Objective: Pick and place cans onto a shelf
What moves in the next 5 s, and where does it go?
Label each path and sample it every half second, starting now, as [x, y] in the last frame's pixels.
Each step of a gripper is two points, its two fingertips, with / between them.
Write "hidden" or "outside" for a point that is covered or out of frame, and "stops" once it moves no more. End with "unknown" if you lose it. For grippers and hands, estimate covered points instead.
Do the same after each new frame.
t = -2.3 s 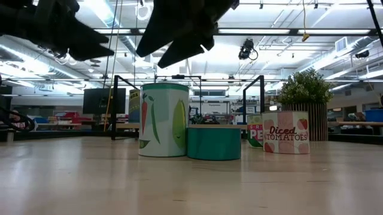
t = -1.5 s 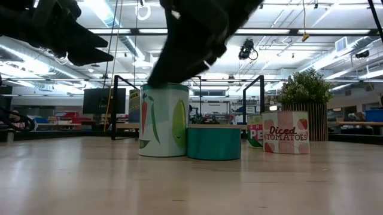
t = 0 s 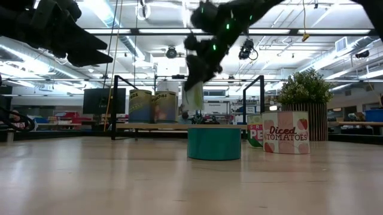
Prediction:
white mixed vegetables can: [193, 96] [192, 102] [191, 109] stops
green peas can: [262, 131] [262, 131] [262, 131] [262, 131] [262, 131] [263, 131] [260, 129] [235, 99] [220, 88] [218, 101] [215, 112]
robot's right gripper: [184, 89]/[192, 89] [184, 102]/[193, 101] [183, 92]/[194, 92] [213, 76]/[225, 81] [244, 113]/[258, 115] [251, 117]/[267, 119] [256, 130]/[268, 130] [222, 83]/[234, 90] [211, 88]/[222, 90] [210, 109]/[220, 110] [208, 110]/[218, 111]

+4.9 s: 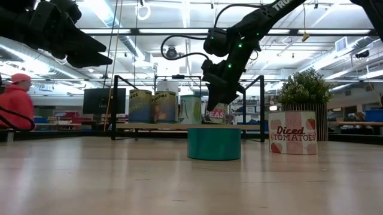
robot's left gripper: [113, 62]/[106, 50] [113, 62]/[106, 50] [113, 62]/[106, 50] [113, 62]/[106, 50] [112, 64]/[106, 52] [113, 62]/[106, 50] [106, 69]/[114, 72] [116, 74]/[123, 90] [125, 78]/[130, 96] [114, 64]/[119, 87] [128, 58]/[132, 76]
robot's right gripper: [208, 110]/[218, 111] [208, 111]/[217, 112] [206, 111]/[217, 112] [210, 106]/[220, 106] [201, 86]/[210, 86] [182, 70]/[193, 70] [186, 47]/[197, 45] [217, 62]/[226, 56] [226, 64]/[238, 57] [226, 63]/[238, 56] [237, 81]/[246, 68]

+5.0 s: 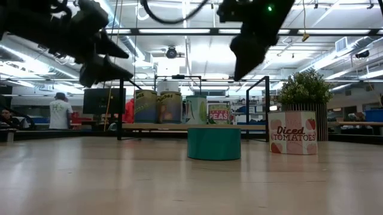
robot's left gripper: [128, 58]/[132, 76] [148, 68]/[150, 92] [152, 79]/[149, 102] [148, 82]/[145, 104] [148, 84]/[146, 105] [157, 74]/[158, 94] [150, 71]/[142, 66] [135, 54]/[123, 45] [122, 45]/[108, 32] [120, 50]/[108, 35] [118, 58]/[107, 42]
robot's right gripper: [237, 81]/[246, 68] [246, 95]/[253, 79] [254, 74]/[262, 63] [251, 70]/[259, 60] [248, 69]/[256, 59] [246, 69]/[255, 61] [214, 46]/[221, 58] [206, 48]/[216, 63] [252, 86]/[254, 93] [278, 103]/[271, 104] [281, 96]/[269, 95]

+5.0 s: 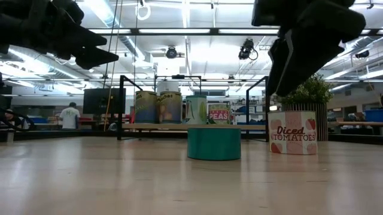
diced tomatoes can: [293, 133] [289, 133] [261, 111] [233, 90] [217, 81] [214, 86] [214, 97] [219, 110] [220, 113] stops
robot's left gripper: [118, 58]/[107, 42] [118, 59]/[107, 43] [118, 59]/[108, 44] [119, 59]/[110, 46] [119, 58]/[110, 45] [120, 52]/[114, 45] [120, 51]/[116, 47] stops
robot's right gripper: [281, 96]/[269, 95] [294, 131]/[285, 125] [264, 115]/[263, 114] [215, 78]/[219, 78] [213, 79]/[217, 79] [208, 82]/[212, 83] [212, 96]/[214, 96] [214, 108]/[215, 108] [214, 111]/[216, 111] [216, 111]/[217, 112] [219, 112]/[220, 113]

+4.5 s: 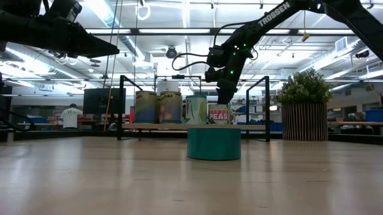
robot's left gripper: [119, 52]/[117, 49] [120, 51]/[117, 49] [120, 48]/[118, 47] [120, 49]/[118, 48] [120, 49]/[118, 48] [120, 48]/[118, 47] [120, 49]/[118, 47] [120, 49]/[118, 47] [120, 49]/[118, 47] [120, 50]/[118, 48] [118, 61]/[115, 59]
robot's right gripper: [216, 111]/[217, 112] [219, 112]/[220, 113] [217, 104]/[218, 104] [225, 103]/[229, 100] [225, 103]/[232, 99] [230, 106]/[236, 99] [229, 109]/[234, 101] [221, 108]/[225, 101] [217, 103]/[220, 95] [195, 79]/[199, 73] [167, 65]/[176, 72]

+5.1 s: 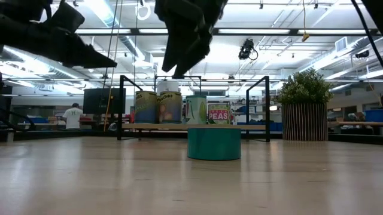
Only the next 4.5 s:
teal tuna can: [214, 143] [214, 143] [225, 142] [244, 142] [244, 141] [247, 140] [250, 139] [250, 139] [246, 133] [243, 127]
robot's right gripper: [166, 69]/[176, 76] [186, 101]/[199, 104] [194, 133]/[205, 124] [214, 118]/[224, 107] [210, 108]/[208, 104] [226, 143]/[227, 128] [212, 118]/[222, 111] [231, 121]/[224, 115] [252, 144]/[240, 133] [256, 145]/[247, 139]

